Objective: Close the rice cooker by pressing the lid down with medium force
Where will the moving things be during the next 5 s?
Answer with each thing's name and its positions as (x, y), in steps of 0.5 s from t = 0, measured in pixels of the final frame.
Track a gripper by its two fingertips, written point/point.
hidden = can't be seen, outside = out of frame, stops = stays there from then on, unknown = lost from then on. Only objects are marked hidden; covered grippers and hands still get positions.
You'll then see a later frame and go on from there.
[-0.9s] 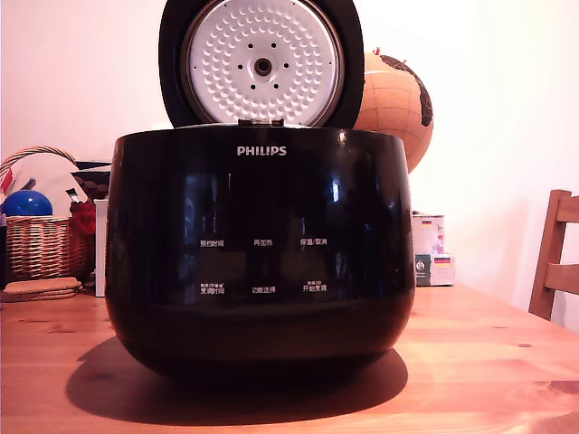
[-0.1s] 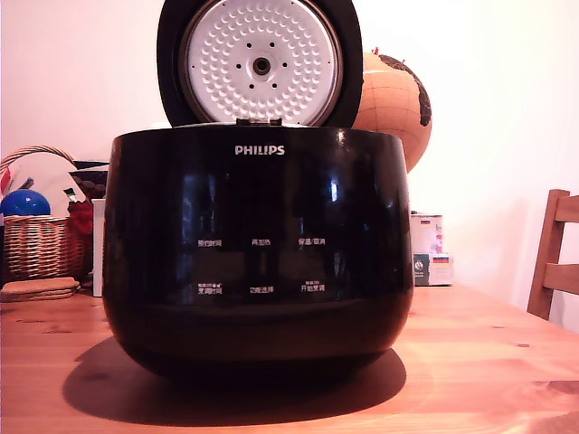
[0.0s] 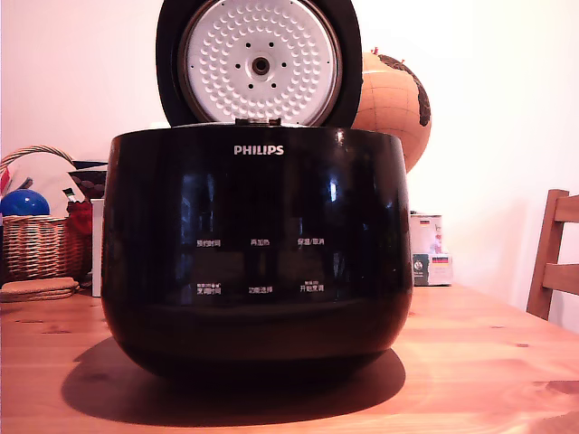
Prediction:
black rice cooker lid: (260, 56) (258, 55) (259, 54) (259, 56) (261, 57) (261, 61) (262, 67) (263, 86) (263, 93) stops
black robot gripper: outside (158, 24)/(151, 22) (201, 23)/(191, 25) (222, 22)/(210, 25) (233, 17)/(220, 21) (232, 24)/(217, 28) (227, 36)/(211, 40) (222, 54)/(202, 57) (213, 62)/(194, 66) (241, 63)/(220, 66) outside

